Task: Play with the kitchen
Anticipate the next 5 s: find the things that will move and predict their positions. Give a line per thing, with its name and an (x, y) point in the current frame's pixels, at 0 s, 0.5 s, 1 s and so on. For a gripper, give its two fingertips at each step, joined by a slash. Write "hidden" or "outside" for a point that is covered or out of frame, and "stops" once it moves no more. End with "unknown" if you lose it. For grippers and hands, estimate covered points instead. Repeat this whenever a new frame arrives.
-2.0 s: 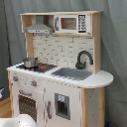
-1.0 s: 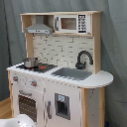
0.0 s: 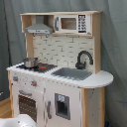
white oven door with window and gray handle: (28, 109) (28, 109) (28, 109) (28, 109) (28, 109) (28, 109) (28, 109) (23, 111) (17, 112) (14, 112) (14, 112)
white robot gripper: (0, 79)/(3, 93) (4, 81)/(6, 94) (12, 84)/(13, 97) (21, 87)/(21, 100) (28, 89)/(29, 102) (28, 88)/(28, 100) (28, 89)/(28, 97) (21, 93)/(22, 98) (15, 95)/(16, 99) (11, 94)/(12, 100) (11, 93)/(11, 103)

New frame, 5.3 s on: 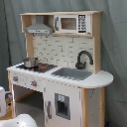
white robot gripper: (11, 93)/(10, 105) (3, 89)/(4, 103) outside outside outside (0, 67)/(1, 81) (1, 65)/(2, 79) (1, 61)/(4, 75) (3, 60)/(6, 74) (4, 61)/(5, 76) (4, 64)/(4, 77)

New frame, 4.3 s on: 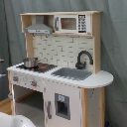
white robot gripper: (4, 61)/(6, 75) (4, 63)/(4, 77) (6, 66)/(5, 79) (10, 65)/(8, 77) (14, 65)/(12, 76) (17, 66)/(15, 75) (18, 71)/(16, 76) (18, 78)/(17, 80) (20, 83)/(19, 86) (23, 86)/(22, 92) (25, 86)/(24, 95)

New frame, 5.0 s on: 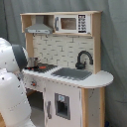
white oven door with window and gray handle: hidden hidden hidden hidden hidden (14, 112) (12, 112) (9, 112) (7, 112) (4, 110) (3, 110)
white robot gripper: (25, 86)/(24, 95) (25, 87)/(24, 96) (26, 89)/(25, 98) (26, 91)/(25, 102) (25, 94)/(24, 104) (24, 95)/(23, 106) (21, 96)/(20, 107) (16, 97)/(15, 108) (9, 98)/(8, 110) (5, 98)/(3, 108) (5, 98)/(2, 106)

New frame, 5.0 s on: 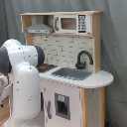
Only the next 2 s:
white robot gripper: (5, 98)/(2, 106) (4, 100)/(2, 107) (4, 102)/(1, 107) stops

